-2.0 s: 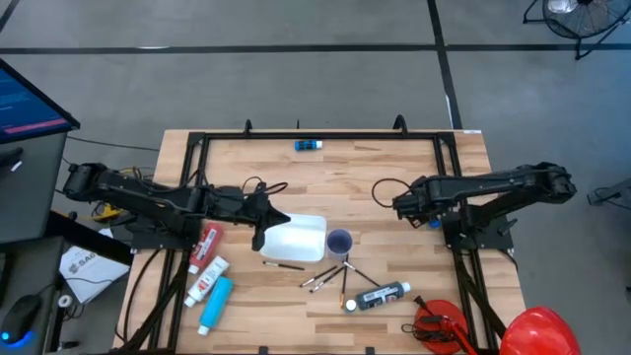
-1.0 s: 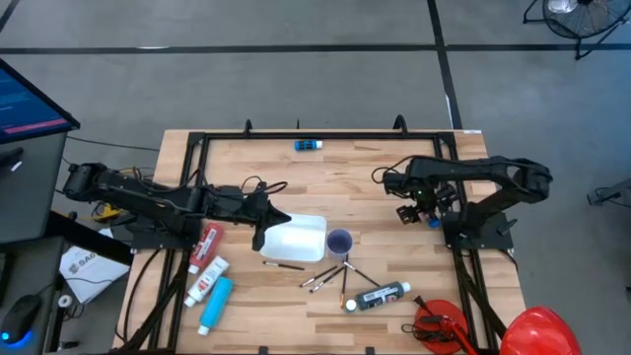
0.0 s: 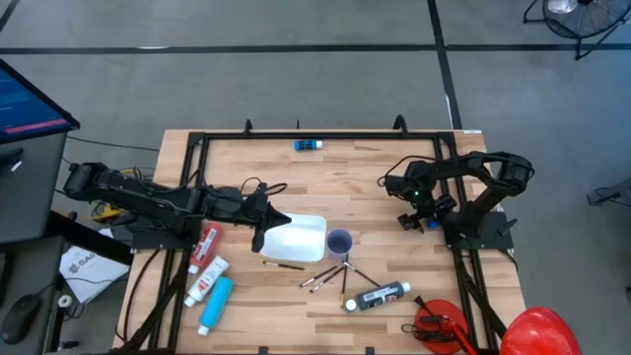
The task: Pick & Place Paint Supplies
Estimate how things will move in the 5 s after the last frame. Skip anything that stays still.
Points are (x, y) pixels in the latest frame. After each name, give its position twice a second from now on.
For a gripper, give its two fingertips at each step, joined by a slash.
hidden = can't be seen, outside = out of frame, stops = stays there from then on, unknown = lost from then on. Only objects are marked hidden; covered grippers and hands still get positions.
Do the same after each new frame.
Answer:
small dark blue paint bottle: (430, 217) (429, 217) (427, 216) (426, 215) (425, 215) (420, 214) (418, 213) (416, 213) (414, 214) hidden hidden
robot's right gripper: (424, 231)/(439, 224) (424, 229)/(437, 223) (427, 227)/(434, 224) (425, 229)/(439, 221) (425, 229)/(439, 221) (412, 223)/(426, 215) (409, 220)/(423, 213) (410, 220)/(420, 215) (409, 216)/(415, 212) (384, 196)/(389, 193) (353, 199)/(355, 193)

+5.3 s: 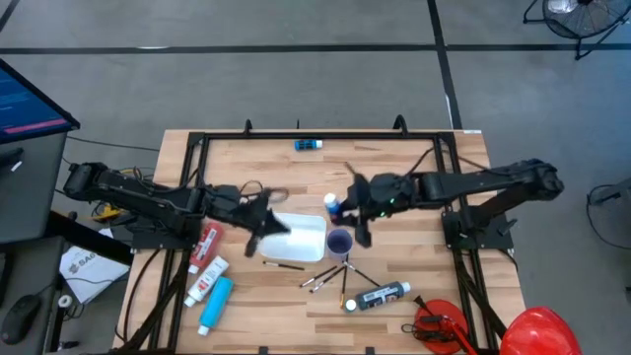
small dark blue paint bottle: (334, 207) (303, 238) (296, 236) (294, 235) (293, 234) (292, 233) (292, 232) (292, 232) (288, 226) stops
robot's left gripper: (290, 236)/(290, 236) (288, 236)/(285, 245) (289, 228)/(284, 248) (293, 225)/(287, 246) (298, 224)/(292, 244) (302, 227)/(297, 242) (301, 230)/(298, 239) (300, 229)/(298, 238) (295, 220)/(295, 229) stops
robot's right gripper: (330, 221)/(331, 213) (305, 248)/(306, 240) (298, 248)/(299, 239) (298, 247)/(299, 238) (295, 246)/(296, 237) (295, 245)/(296, 237) (294, 246)/(296, 235) (298, 247)/(301, 224) (301, 240)/(304, 212) (306, 225)/(310, 198) (313, 214)/(311, 187)

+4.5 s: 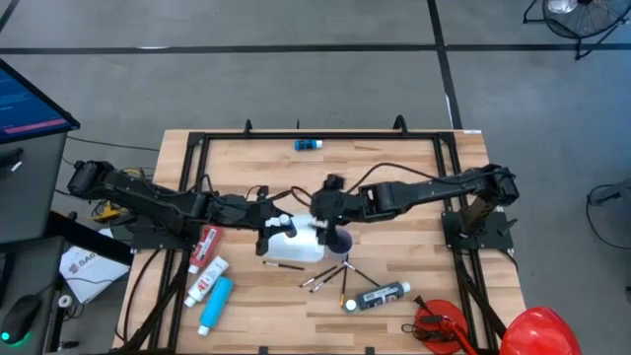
robot's left gripper: (293, 218)/(294, 226) (291, 218)/(291, 227) (291, 215)/(292, 223) (292, 216)/(293, 224) (283, 214)/(286, 222) (283, 216)/(286, 224) (281, 213)/(284, 221) stops
robot's right gripper: (306, 225)/(310, 198) (313, 214)/(311, 187) (329, 210)/(324, 180) stops

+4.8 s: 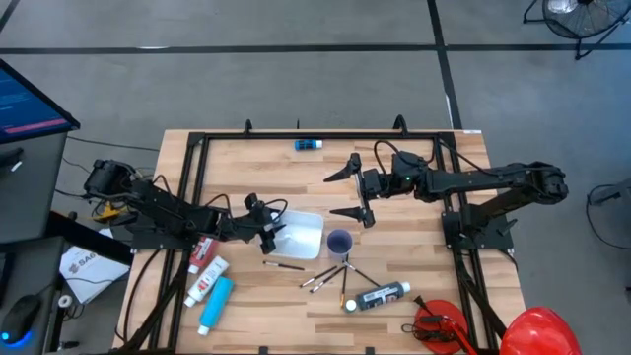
robot's left gripper: (281, 211)/(286, 224) (281, 211)/(286, 224) (280, 211)/(285, 225) (274, 207)/(280, 221) (282, 154)/(289, 167) (294, 120)/(301, 133) (304, 118)/(309, 128) (290, 101)/(297, 111) (303, 109)/(306, 118) (314, 134)/(315, 144) (314, 130)/(316, 141)

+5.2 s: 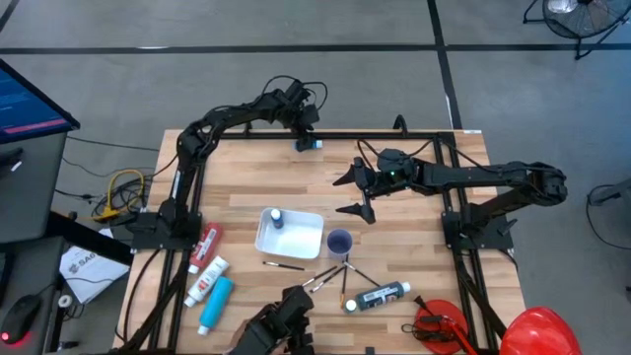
small light blue paint bottle: (308, 145) (308, 145) (308, 144) (308, 145) (309, 144) (309, 142) (311, 142) (317, 145) (314, 150) (299, 151) (299, 179)
robot's left gripper: (313, 131)/(315, 141) (307, 136)/(310, 146) (299, 140)/(302, 150) (302, 141)/(304, 151) (300, 142)/(302, 152) (300, 146)/(302, 154) (299, 146)/(301, 152) (307, 147)/(308, 152) (306, 152)/(307, 157) (296, 158)/(296, 164) (302, 184)/(301, 192)

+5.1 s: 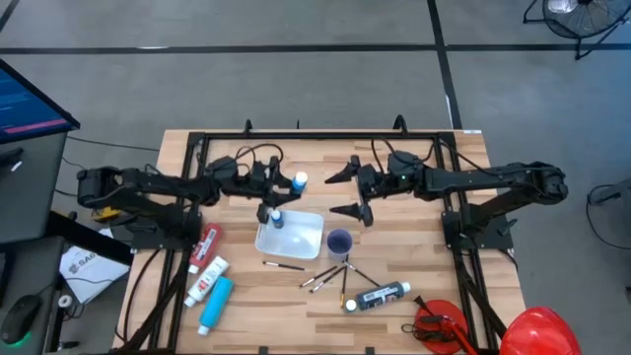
small light blue paint bottle: (299, 184) (307, 198) (305, 202) (302, 202) stops
robot's left gripper: (303, 189)/(302, 197) (310, 201)/(310, 208) (309, 205)/(308, 213) stops
robot's right gripper: (329, 209)/(325, 183) (317, 211)/(316, 184) (313, 208)/(313, 184) (308, 201)/(310, 178) (310, 206)/(310, 182) (297, 216)/(298, 193) (293, 215)/(294, 193) (293, 211)/(294, 198) (292, 212)/(293, 197) (293, 210)/(293, 198) (293, 206)/(294, 192)

